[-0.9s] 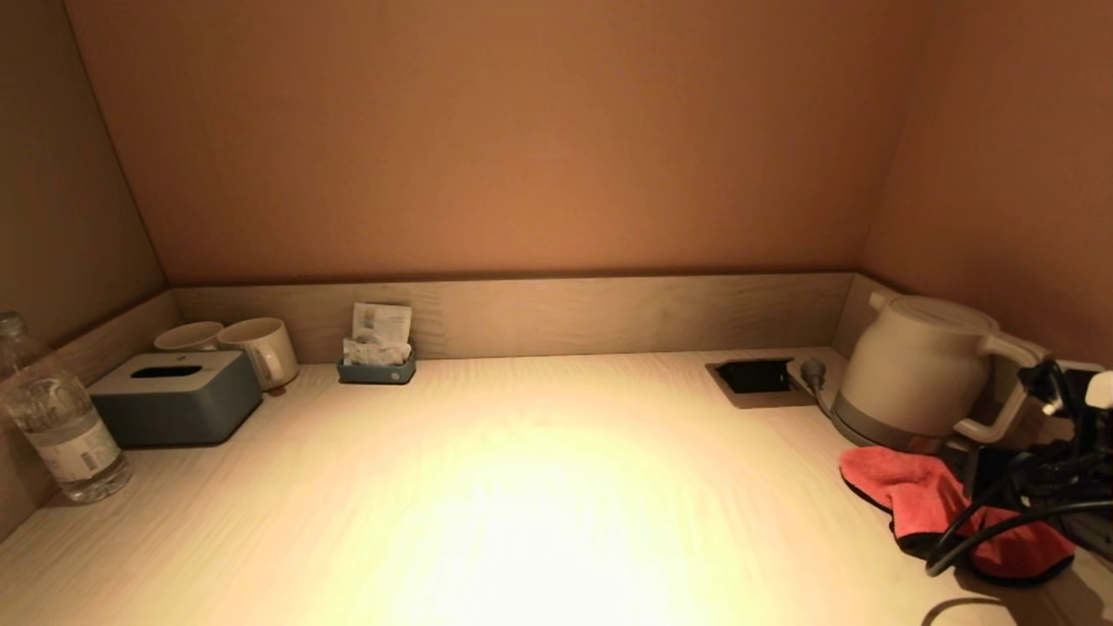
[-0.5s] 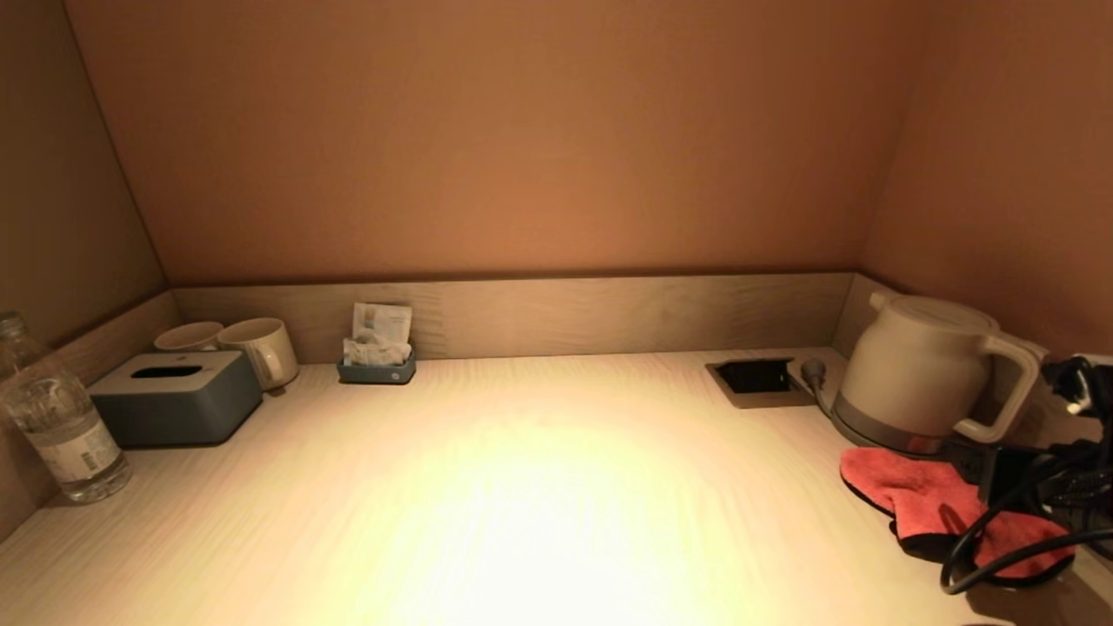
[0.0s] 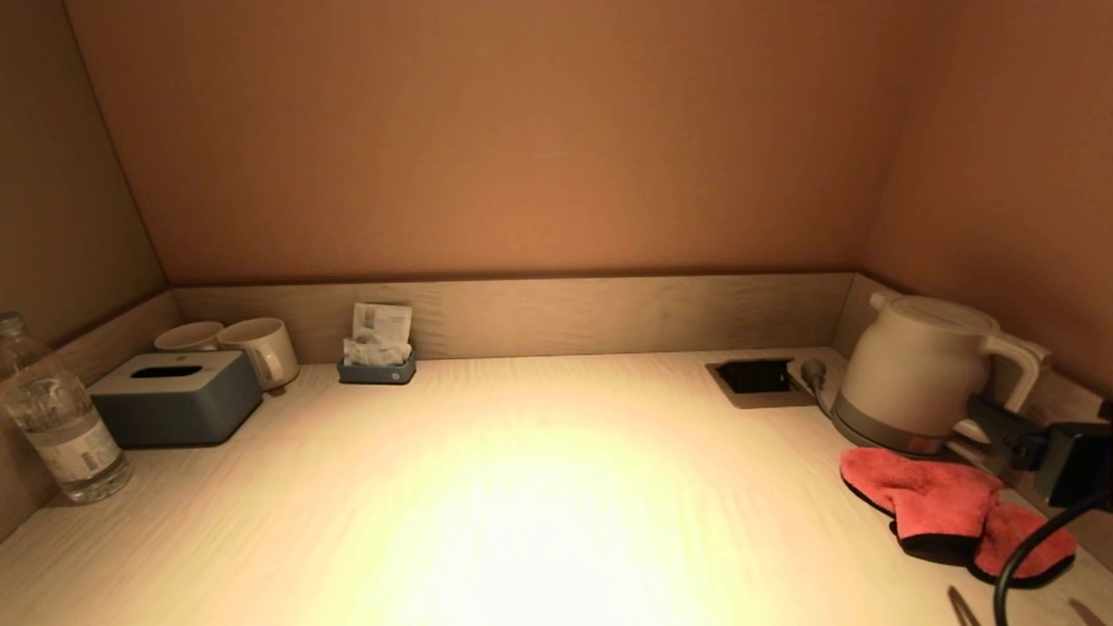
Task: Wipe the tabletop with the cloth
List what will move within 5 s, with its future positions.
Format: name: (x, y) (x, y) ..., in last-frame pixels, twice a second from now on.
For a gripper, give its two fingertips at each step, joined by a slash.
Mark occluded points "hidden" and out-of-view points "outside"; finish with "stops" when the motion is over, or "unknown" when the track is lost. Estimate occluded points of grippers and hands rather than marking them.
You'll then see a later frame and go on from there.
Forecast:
robot's right gripper: (963, 392)/(1100, 397) outside outside outside outside outside outside outside outside outside outside

